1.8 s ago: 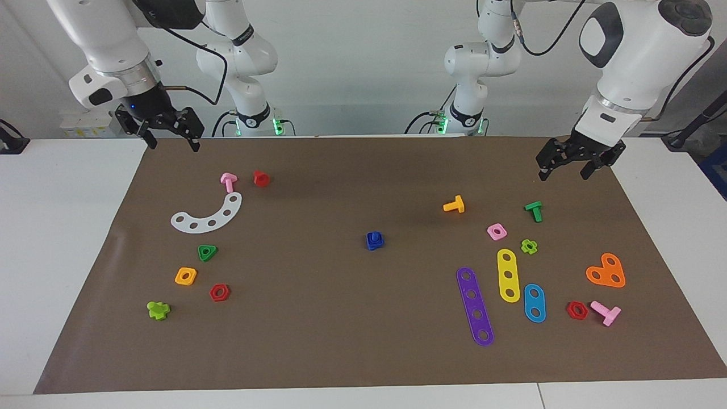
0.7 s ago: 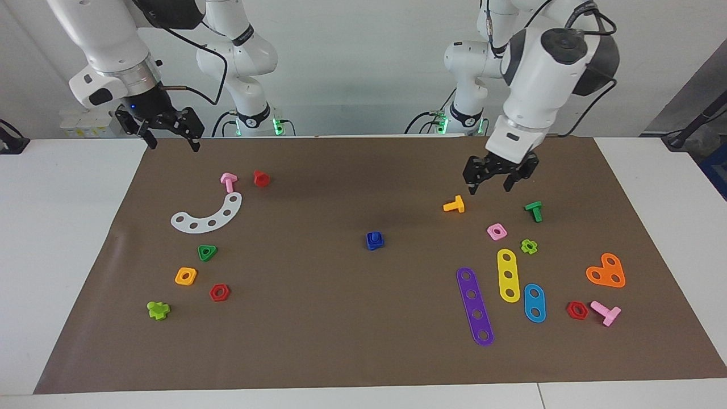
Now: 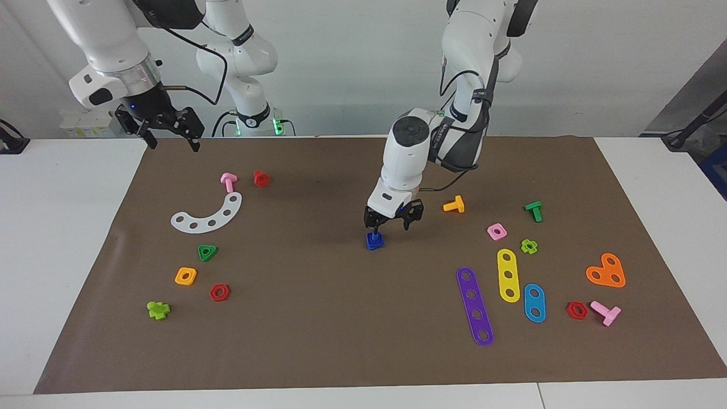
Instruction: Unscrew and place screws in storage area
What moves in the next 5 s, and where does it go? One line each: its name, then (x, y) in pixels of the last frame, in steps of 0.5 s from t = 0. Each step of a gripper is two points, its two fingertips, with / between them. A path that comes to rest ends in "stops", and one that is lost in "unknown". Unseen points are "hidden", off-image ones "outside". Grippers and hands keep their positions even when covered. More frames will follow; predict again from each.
blue square nut: (375, 239) (375, 239) (375, 239) (375, 239) (375, 239) (375, 239) (376, 239) (376, 238) (376, 236) (387, 238) (428, 246)
robot's left gripper: (370, 238)/(399, 233) (364, 241)/(393, 237) (362, 242)/(389, 240) (362, 242)/(385, 240) (365, 242)/(383, 240) (366, 242)/(383, 240) (366, 242)/(382, 241) (366, 242)/(382, 240) (367, 238)/(383, 236) (380, 240)/(397, 237) (435, 249)/(453, 249)

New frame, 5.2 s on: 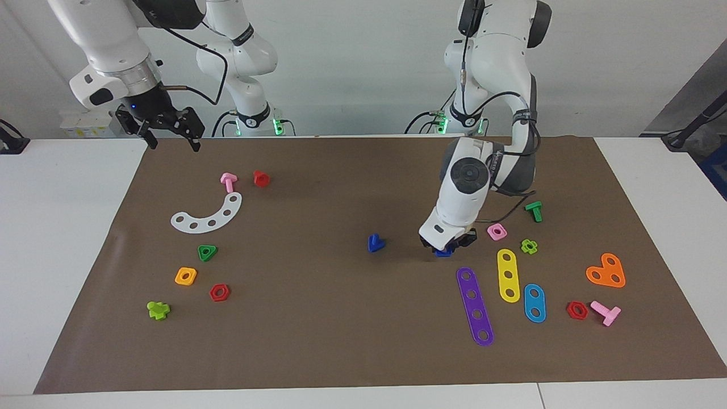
blue square nut: (444, 250) (459, 247) stops
blue triangular-head screw: (375, 243) (375, 243) (375, 243) (375, 243) (375, 243) (375, 243) (375, 244) (293, 244) (244, 252) stops
robot's left gripper: (448, 246)/(465, 247) (453, 239)/(483, 243) (506, 216)/(542, 216) (548, 186)/(585, 185) (538, 180)/(574, 179) (532, 176)/(568, 175) (532, 174)/(568, 174) (539, 172)/(574, 171) stops
robot's right gripper: (162, 146)/(202, 148) (237, 165)/(276, 165) (332, 211)/(366, 213) (357, 235)/(387, 235) (363, 242)/(386, 242) (368, 244)/(382, 244) (368, 247)/(375, 247) (285, 240)/(293, 240) (235, 254)/(242, 253) stops

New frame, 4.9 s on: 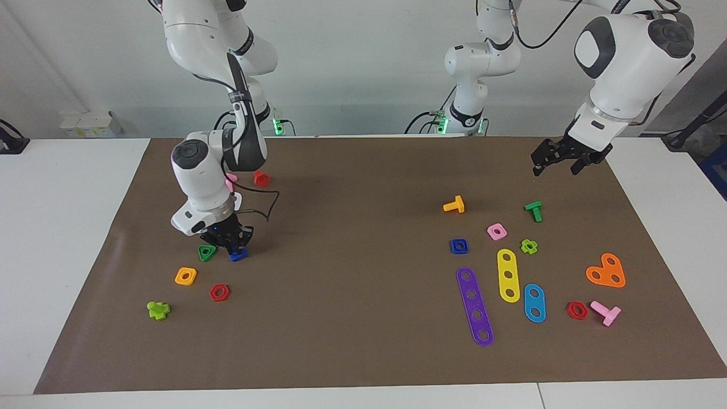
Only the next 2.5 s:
robot's right gripper: (232, 252)/(238, 252) (213, 250)/(242, 251) (165, 203)/(204, 207) (141, 138)/(181, 143) stops

